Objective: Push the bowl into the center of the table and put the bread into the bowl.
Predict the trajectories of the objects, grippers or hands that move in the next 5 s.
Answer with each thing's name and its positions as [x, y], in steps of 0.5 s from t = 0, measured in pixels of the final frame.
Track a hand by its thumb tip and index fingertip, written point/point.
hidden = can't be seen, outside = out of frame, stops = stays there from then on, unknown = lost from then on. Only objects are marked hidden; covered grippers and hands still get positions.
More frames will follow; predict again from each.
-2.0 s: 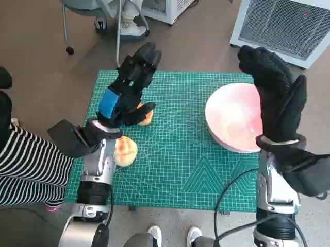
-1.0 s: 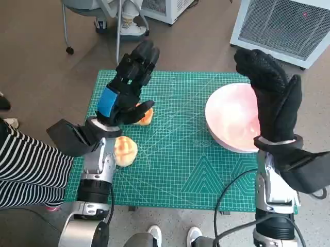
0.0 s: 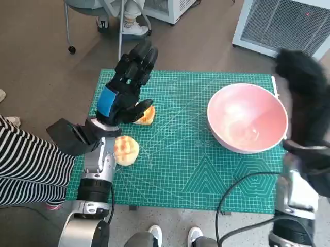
pink bowl: [245, 118] [245, 118] [245, 118] [243, 118] [233, 119] [215, 121] [200, 123] [193, 122] [188, 121] stops
left robot hand: [151, 102]/[147, 43] [151, 102]/[147, 43] [151, 102]/[146, 43] [150, 102]/[145, 43] [148, 102]/[143, 43] [145, 103]/[140, 43] [142, 104]/[138, 44] [143, 104]/[138, 44] [146, 104]/[139, 45] [157, 103]/[155, 41] [158, 103]/[162, 36]
right robot hand: [329, 85]/[282, 52] [329, 90]/[299, 67] [329, 95]/[317, 81] [326, 99]/[305, 90] [307, 95]/[283, 89] [288, 89]/[264, 84] [275, 86]/[250, 79] [275, 77]/[249, 68] [279, 68]/[250, 56] [288, 75]/[241, 53] [291, 80]/[239, 54]

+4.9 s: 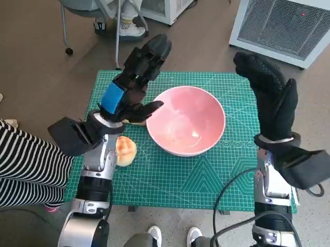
long ridged bread: [133, 114] [133, 114] [133, 114] [133, 114] [133, 114] [133, 114] [134, 114] [135, 115] [135, 117] [134, 118] [126, 112]
left robot hand: [162, 103]/[164, 36] [141, 99]/[156, 38] [133, 103]/[150, 52] [126, 107]/[144, 67] [127, 117]/[144, 83] [128, 123]/[147, 95] [130, 126]/[147, 99] [132, 128]/[146, 102] [132, 128]/[146, 105] [131, 128]/[145, 107] [124, 122]/[137, 100]
right robot hand: [292, 80]/[239, 54] [290, 80]/[236, 54] [290, 80]/[236, 53] [290, 79]/[237, 53] [294, 80]/[240, 54] [297, 82]/[243, 55] [298, 86]/[244, 58] [298, 90]/[244, 62] [301, 93]/[247, 64] stops

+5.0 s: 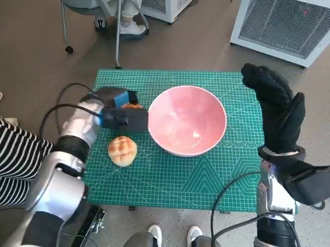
long ridged bread: [126, 112] [134, 78] [167, 65] [183, 93] [187, 115] [195, 122] [191, 129] [191, 131] [197, 126] stops
left robot hand: [124, 122]/[137, 100] [129, 90]/[144, 63] [158, 79]/[181, 51] [172, 103]/[198, 80] [176, 126]/[204, 105] [167, 127]/[201, 96] [146, 124]/[182, 86] [118, 130]/[153, 90] [105, 146]/[139, 108] [106, 158]/[138, 124] [116, 164]/[144, 132]

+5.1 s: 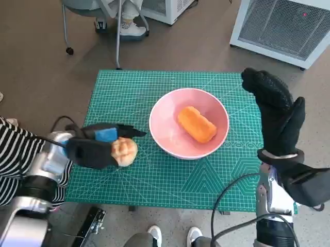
round bread bun: [123, 151] [127, 144] [122, 132] [117, 120] [136, 105] [157, 111] [176, 121] [175, 121] [170, 131] [177, 135] [179, 135]
left robot hand: [118, 165]/[145, 134] [124, 160]/[150, 132] [120, 147]/[144, 123] [115, 135]/[138, 115] [136, 121]/[159, 99] [154, 126]/[181, 104] [171, 137]/[203, 114] [168, 137]/[205, 100] [174, 115]/[197, 54] [170, 98]/[178, 23] [168, 97]/[173, 25]
right robot hand: [301, 98]/[247, 70] [302, 99]/[248, 70] [302, 100]/[248, 71] [302, 100]/[248, 72] [301, 99]/[248, 71] [302, 100]/[249, 71] [305, 101]/[251, 73] [308, 100]/[254, 70] [310, 92]/[253, 63] [317, 78]/[254, 46] [316, 70]/[252, 41]

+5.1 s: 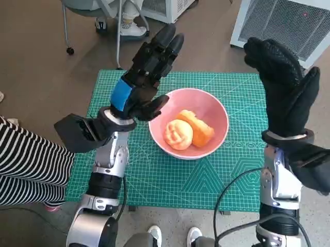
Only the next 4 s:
left robot hand: [168, 97]/[172, 25] [166, 98]/[172, 26] [161, 96]/[164, 24] [157, 94]/[155, 23] [154, 94]/[151, 26] [153, 96]/[151, 28] stops
right robot hand: [316, 68]/[252, 40] [317, 61]/[251, 32] [314, 61]/[250, 34] [311, 60]/[248, 35] [308, 60]/[247, 36] [306, 60]/[245, 36] [305, 60]/[244, 37] stops
human hand: outside outside outside outside outside outside [24, 101]/[32, 109] [48, 118]/[60, 124] [27, 136]/[35, 141]

